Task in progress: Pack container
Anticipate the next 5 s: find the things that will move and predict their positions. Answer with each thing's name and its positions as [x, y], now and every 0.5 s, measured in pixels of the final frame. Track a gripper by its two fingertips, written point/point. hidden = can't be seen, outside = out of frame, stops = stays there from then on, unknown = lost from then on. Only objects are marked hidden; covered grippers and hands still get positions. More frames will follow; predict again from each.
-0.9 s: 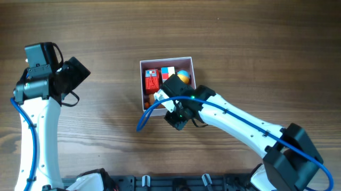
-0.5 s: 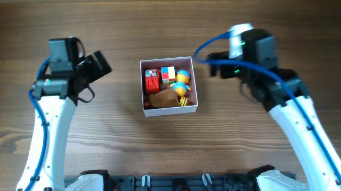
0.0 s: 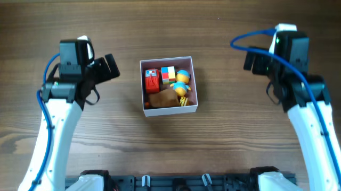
robot's left gripper: [87, 72]/[114, 63] [94, 112]/[121, 109] [95, 108]/[123, 108] [95, 108]/[123, 108] [95, 108]/[123, 108] [95, 108]/[123, 108] [95, 108]/[123, 108] [88, 108]/[117, 108] [91, 100]/[120, 103] [88, 102]/[115, 100] [90, 101]/[118, 101]
robot's right gripper: [250, 53]/[282, 57] [249, 105]/[275, 115] [250, 100]/[276, 110] [253, 104]/[281, 114] [242, 96]/[273, 92] [236, 100]/[265, 96] stops

